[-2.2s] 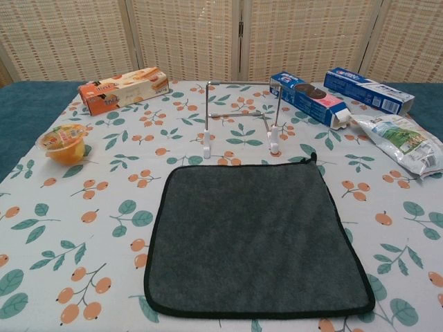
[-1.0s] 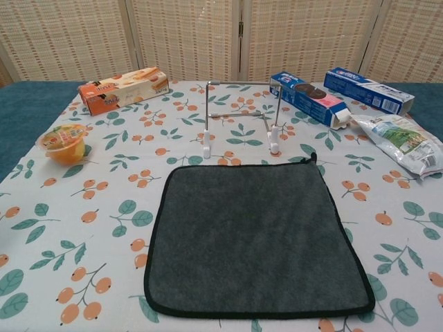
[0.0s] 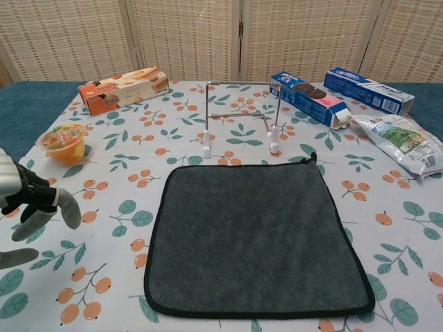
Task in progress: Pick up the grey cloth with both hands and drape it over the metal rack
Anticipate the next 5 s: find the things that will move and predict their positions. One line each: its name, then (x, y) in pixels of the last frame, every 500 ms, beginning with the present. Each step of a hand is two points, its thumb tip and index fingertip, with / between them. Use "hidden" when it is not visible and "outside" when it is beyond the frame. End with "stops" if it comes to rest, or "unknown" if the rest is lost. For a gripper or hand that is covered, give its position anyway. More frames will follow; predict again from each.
left robot hand: (37, 254)/(74, 227) (69, 289)/(103, 268) (91, 301)/(124, 282) (124, 308)/(155, 290) (140, 314)/(169, 296) (152, 311)/(179, 294) (164, 305)/(182, 291) (170, 300)/(176, 293) (168, 295)/(174, 289) (167, 293)/(172, 287) (165, 292)/(170, 286)
right robot hand: outside outside (442, 237)/(438, 190) (442, 252)/(424, 201) (442, 274)/(400, 222) (441, 278)/(399, 227) (441, 275)/(402, 225) (428, 279)/(390, 234) (403, 300)/(362, 259) (383, 312)/(342, 273) (369, 308)/(332, 273)

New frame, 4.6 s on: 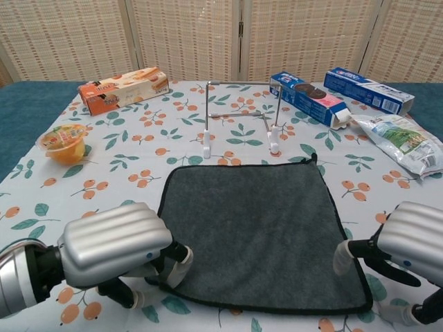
grey and blue cloth: (253, 239) (252, 239) (250, 238) (248, 237) (248, 222) (248, 205) (251, 178) (259, 143) (263, 124) (258, 115) (251, 105)
left robot hand: (165, 292)/(171, 286) (165, 292)/(170, 286) (163, 291)/(169, 284) (161, 290)/(167, 283) (160, 264)/(164, 256) (164, 221)/(165, 213) (182, 139)/(183, 132) (206, 86)/(206, 78) (218, 64)/(217, 55) (211, 47)/(210, 39) (203, 32)/(201, 24)
right robot hand: (380, 312)/(339, 274) (365, 307)/(330, 273) (346, 295)/(320, 272) (339, 287)/(332, 279) (341, 253)/(336, 245) (340, 210)/(338, 203) (334, 140)/(334, 132) (350, 81)/(352, 72) (353, 53)/(356, 44) (337, 42)/(340, 34) (317, 30)/(320, 22)

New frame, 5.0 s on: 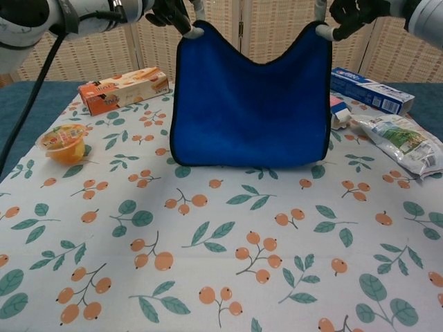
grey and blue cloth: (251, 105) (248, 101) (235, 96) (236, 101) (230, 101) (229, 98) (229, 97) (232, 108) (232, 110) (236, 115) (240, 119)
left robot hand: (203, 32)/(201, 24) (196, 28)/(193, 19) (182, 27)/(179, 19) (183, 37)/(181, 29) (175, 35)/(172, 28) (173, 31)/(170, 24) (171, 32)/(169, 22) (169, 48)/(169, 21) (164, 56)/(162, 11) (165, 67)/(166, 23) (160, 67)/(160, 24)
right robot hand: (317, 30)/(320, 22) (306, 28)/(309, 21) (291, 32)/(294, 25) (285, 31)/(288, 24) (278, 35)/(280, 28) (279, 33)/(282, 26) (281, 36)/(283, 22) (289, 54)/(286, 10) (300, 50)/(297, 0) (318, 45)/(312, 0) (339, 46)/(331, 0)

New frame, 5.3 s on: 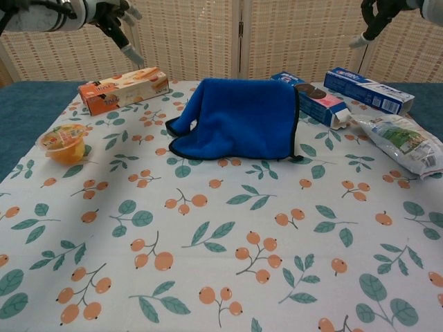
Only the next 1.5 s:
left robot hand: (143, 63)/(141, 17) (67, 70)/(73, 21) outside outside
right robot hand: (350, 46)/(341, 0) (433, 50)/(417, 19) outside outside

